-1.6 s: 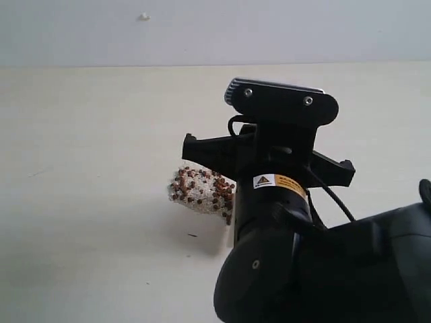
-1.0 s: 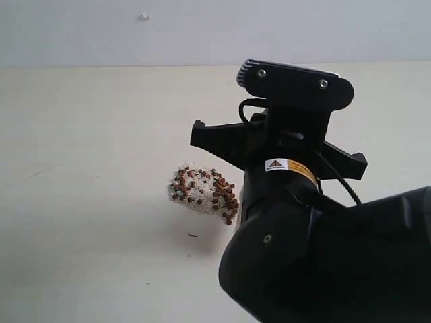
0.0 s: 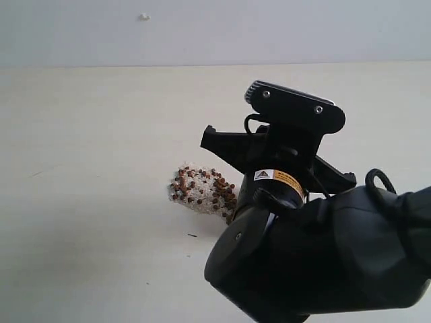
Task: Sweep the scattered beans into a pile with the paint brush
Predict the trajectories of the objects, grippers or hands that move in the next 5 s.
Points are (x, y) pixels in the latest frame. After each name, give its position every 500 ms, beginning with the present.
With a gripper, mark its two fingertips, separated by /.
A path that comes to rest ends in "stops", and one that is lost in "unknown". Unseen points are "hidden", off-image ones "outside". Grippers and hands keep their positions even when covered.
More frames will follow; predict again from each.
robot's right gripper: (275, 127)/(284, 130) (255, 117)/(264, 121) (253, 115)/(262, 118) (255, 100)/(264, 103) (252, 95)/(262, 96) (235, 104)/(245, 104) (242, 113)/(252, 114) (242, 116)/(251, 118) (243, 116)/(252, 119) (245, 92)/(255, 95) (252, 70)/(262, 67)

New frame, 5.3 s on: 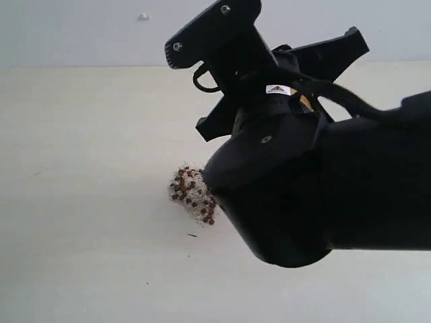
wide paint brush: hidden hidden (252, 105) (215, 128) (219, 185) (212, 188) (207, 175) (203, 164) (197, 127) (196, 125) (195, 122)
robot's right gripper: (269, 64)/(279, 58) outside (211, 68)/(217, 61) (179, 72)/(183, 65) (197, 142)/(198, 137) (190, 142)/(191, 138) (187, 128)/(188, 124) (184, 124)/(186, 120) (180, 80)/(182, 75) (190, 38)/(193, 34) (180, 70)/(182, 66)

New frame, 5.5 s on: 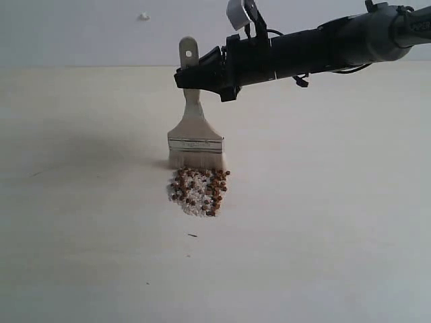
wide paint brush: (195, 120) (198, 107) (209, 94) (209, 105) (206, 121) (209, 117) (212, 114) (215, 115) (232, 100) (249, 85) (267, 106)
robot's right gripper: (177, 81)/(178, 78) (181, 72)/(184, 68) (182, 51)/(184, 47) (196, 63)/(199, 59) (189, 81)/(190, 78) (198, 55)/(200, 51) (199, 74)/(200, 71) (201, 79)/(202, 77) (201, 72)/(203, 69) (212, 25)/(214, 23) (282, 72)/(285, 72)

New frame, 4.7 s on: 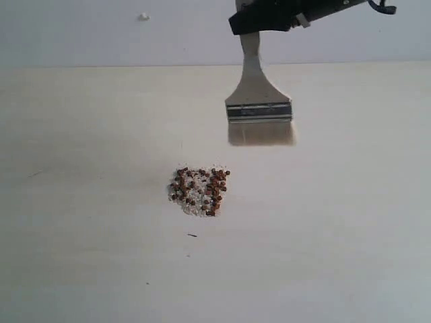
wide paint brush: (256, 79) (275, 124) (293, 169) (287, 197) (282, 207) (281, 211) (282, 209) (288, 209) (286, 213) stops
robot's right gripper: (236, 30)/(238, 29) (293, 88)/(297, 89) (294, 119)/(297, 120) (283, 145)/(286, 148) (273, 142)/(277, 145) (263, 154)/(267, 157) (261, 152)/(265, 154) (262, 147)/(277, 153) (268, 140)/(286, 147) (331, 73)/(331, 73) (421, 68)/(421, 68)

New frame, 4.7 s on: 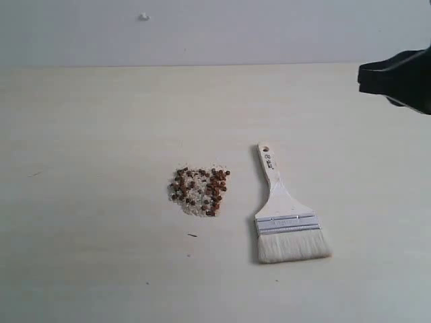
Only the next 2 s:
robot's right gripper: (363, 72)/(363, 72) outside outside outside outside

